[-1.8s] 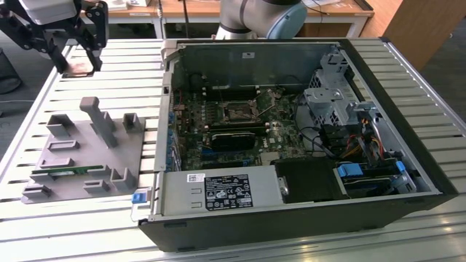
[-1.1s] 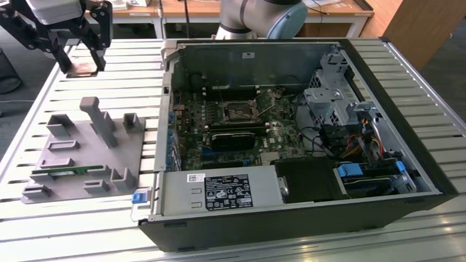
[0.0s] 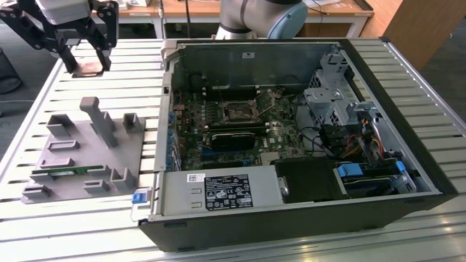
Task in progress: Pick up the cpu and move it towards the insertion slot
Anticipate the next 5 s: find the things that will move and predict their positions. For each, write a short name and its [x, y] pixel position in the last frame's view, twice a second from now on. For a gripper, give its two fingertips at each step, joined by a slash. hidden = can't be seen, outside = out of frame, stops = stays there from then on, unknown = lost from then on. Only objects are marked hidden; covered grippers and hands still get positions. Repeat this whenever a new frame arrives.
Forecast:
square metal CPU chip: [88, 68] [91, 68] [94, 67] [98, 67] [101, 67] [105, 66] [108, 66] [110, 66] [112, 66] stops
gripper: [108, 67]/[79, 68] [110, 67]/[81, 68] [113, 67]/[84, 68] [117, 66]/[88, 68] [121, 66]/[92, 67] [125, 66]/[96, 67] [127, 66]/[99, 67] [129, 66]/[101, 67] [131, 66]/[102, 67] stops

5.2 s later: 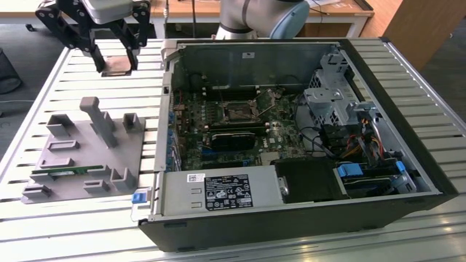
square metal CPU chip: [117, 65] [123, 64] [130, 63] [137, 62] [143, 61] [151, 60] [159, 59] [167, 58] [175, 57] [185, 55] [194, 52]
gripper: [135, 66]/[107, 67] [142, 65]/[114, 66] [148, 64]/[120, 65] [155, 63]/[127, 64] [161, 62]/[133, 63] [168, 61]/[141, 62] [175, 60]/[149, 61] [182, 59]/[156, 60] [192, 58]/[166, 58] [202, 56]/[176, 56] [209, 54]/[184, 55]

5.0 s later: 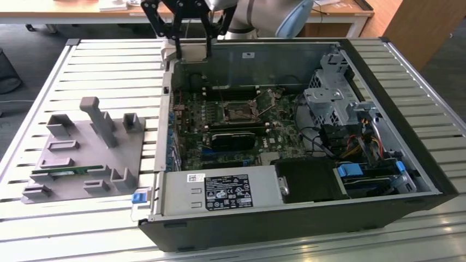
square metal CPU chip: [194, 52] [202, 51] [208, 50] [213, 49] [215, 49] [217, 49] [219, 49] [220, 48] [221, 48] [223, 47] [228, 47]
gripper: [209, 54]/[184, 55] [217, 52]/[192, 53] [223, 51]/[199, 51] [226, 50]/[202, 51] [228, 50]/[204, 51] [230, 50]/[206, 51] [231, 50]/[207, 50] [232, 49]/[209, 50] [234, 49]/[210, 50] [236, 48]/[212, 49] [240, 47]/[217, 48]

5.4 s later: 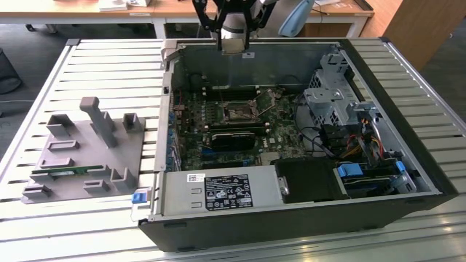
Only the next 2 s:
square metal CPU chip: [233, 46] [237, 45] [242, 44] [246, 43] [251, 43]
gripper: [246, 46]/[223, 47] [251, 45]/[228, 47] [255, 44]/[233, 45] [258, 43]/[237, 44] [263, 43]/[241, 44]

